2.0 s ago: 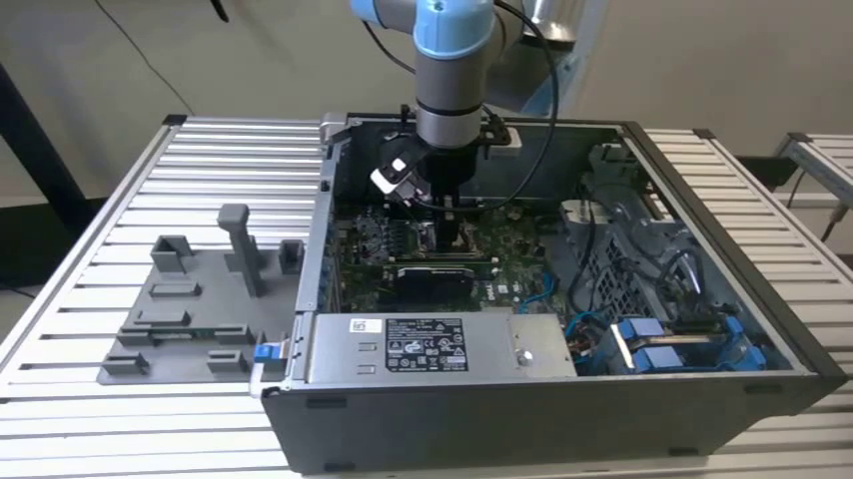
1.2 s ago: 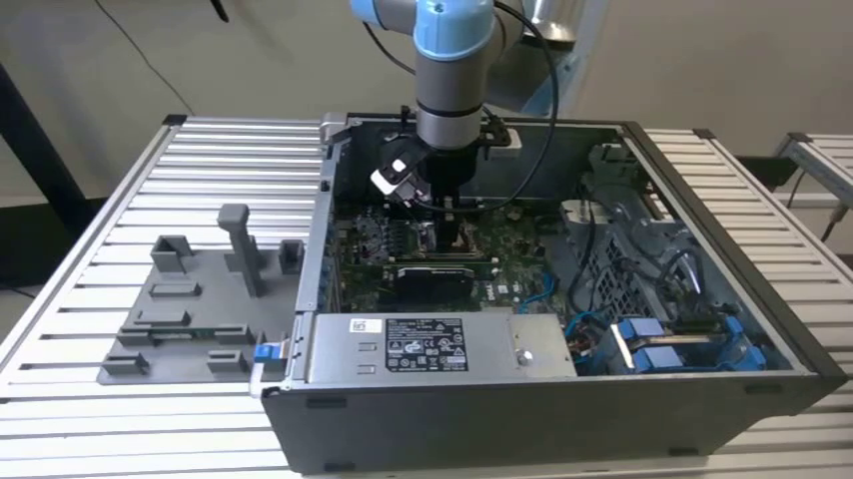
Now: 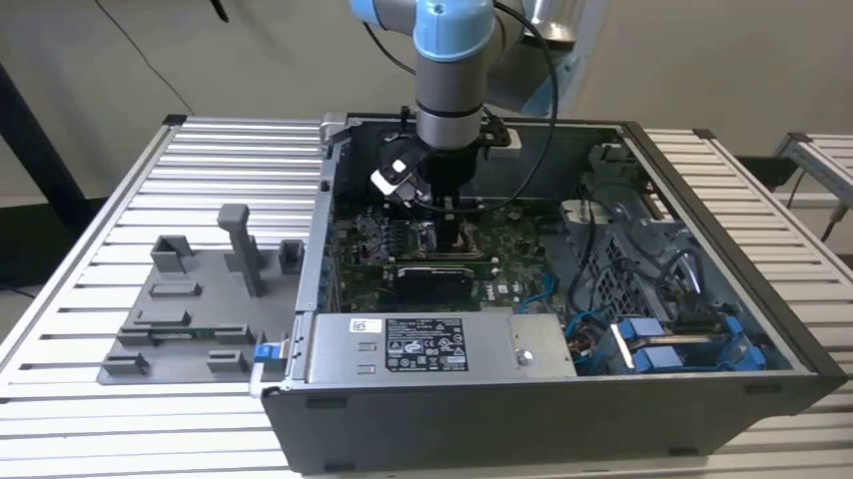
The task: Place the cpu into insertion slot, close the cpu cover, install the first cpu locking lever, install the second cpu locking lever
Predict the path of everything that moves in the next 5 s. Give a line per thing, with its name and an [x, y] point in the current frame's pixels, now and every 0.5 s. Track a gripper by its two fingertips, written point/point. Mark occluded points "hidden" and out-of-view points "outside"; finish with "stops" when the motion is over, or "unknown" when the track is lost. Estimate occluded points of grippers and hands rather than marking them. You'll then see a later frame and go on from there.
gripper: [445, 252]/[441, 229] [446, 247]/[442, 219] [447, 241]/[442, 213] [448, 232]/[443, 204] [449, 220]/[444, 192] [450, 206]/[446, 179] [452, 197]/[447, 169] [452, 197]/[447, 169] [451, 197]/[447, 170] [450, 193]/[447, 176] [450, 190]/[448, 181]

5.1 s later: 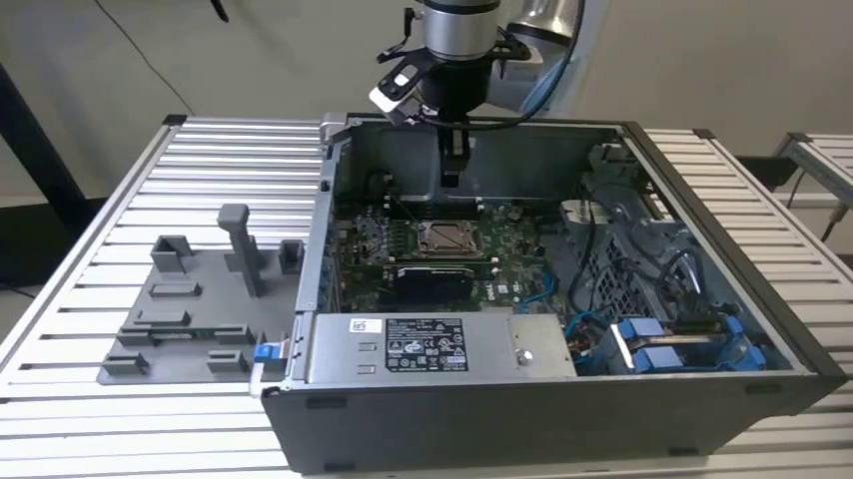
gripper: [449, 188]/[448, 183] [448, 185]/[448, 185] [444, 184]/[444, 183] [438, 182]/[438, 182] [431, 179]/[431, 179] [424, 176]/[424, 176] [420, 176]/[420, 176] [418, 177]/[418, 177] [417, 178]/[417, 178] stops

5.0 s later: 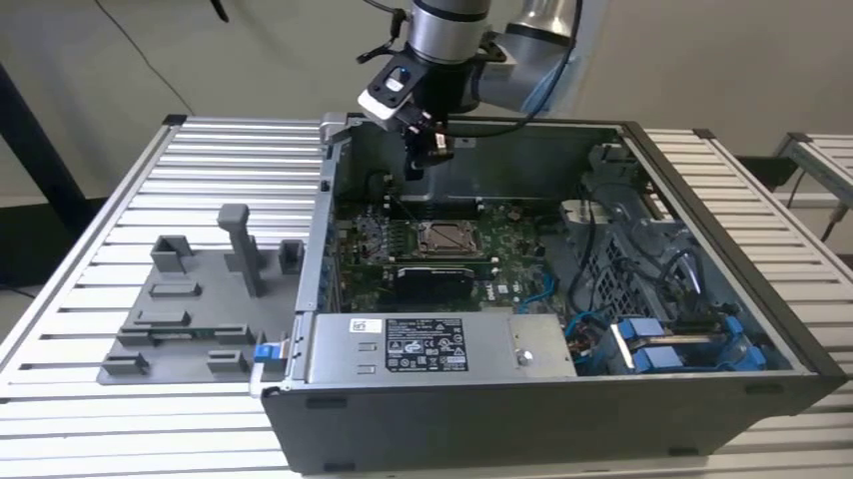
gripper: [410, 179]/[410, 179] [402, 179]/[402, 178] [394, 178]/[394, 178] [388, 180]/[388, 179] [383, 181]/[383, 181] [379, 185]/[379, 184] [378, 188]/[378, 187] [378, 190]/[377, 190] stops

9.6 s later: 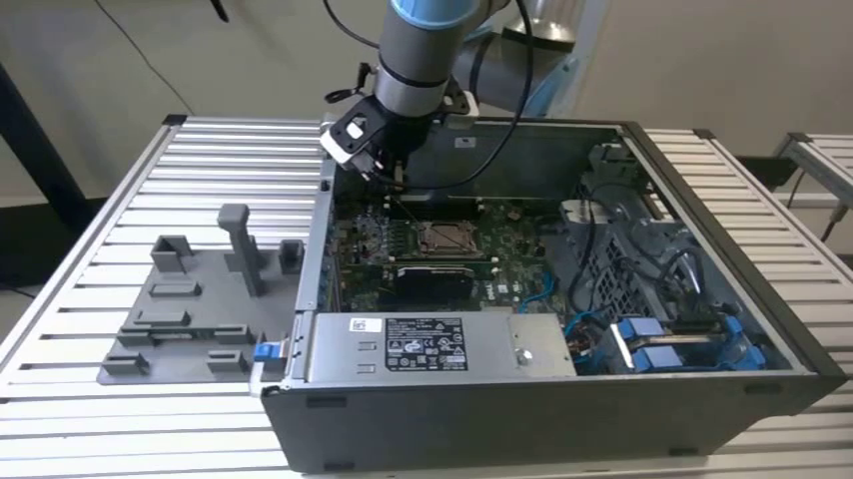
gripper: [378, 196]/[378, 196] [378, 196]/[378, 196] [379, 196]/[379, 196] [382, 197]/[382, 196] [384, 197]/[384, 196] [386, 196]/[386, 196] [388, 197]/[388, 197] [392, 201]/[392, 201] [399, 205]/[399, 205] [414, 206]/[414, 206] [415, 206]/[415, 206]

